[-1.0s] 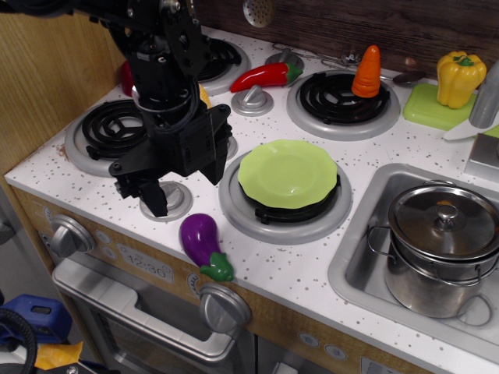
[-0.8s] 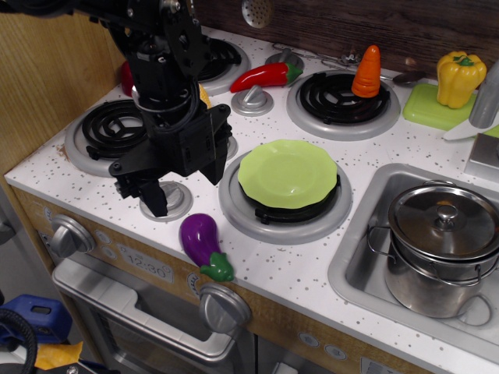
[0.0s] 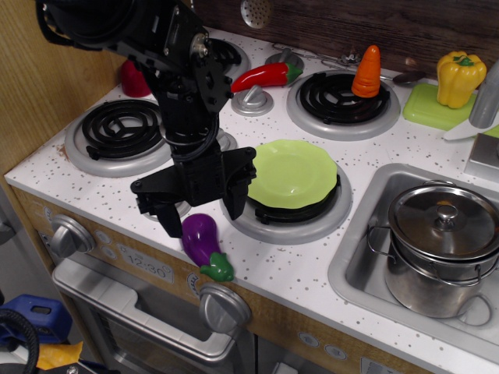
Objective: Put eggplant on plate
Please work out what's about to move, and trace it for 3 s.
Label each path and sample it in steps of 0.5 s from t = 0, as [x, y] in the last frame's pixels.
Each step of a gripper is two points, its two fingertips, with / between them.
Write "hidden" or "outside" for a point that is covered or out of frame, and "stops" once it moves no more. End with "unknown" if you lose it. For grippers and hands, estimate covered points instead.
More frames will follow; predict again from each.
purple toy eggplant: [204, 246] [204, 246] [204, 246] [205, 247] [208, 238] [216, 215] [223, 192]
black robot gripper: [176, 236]/[235, 218] [171, 241]/[228, 225] [171, 243]/[226, 228] [176, 240]/[224, 225] [181, 228]/[226, 215] [188, 205]/[233, 192] [195, 182]/[241, 170]

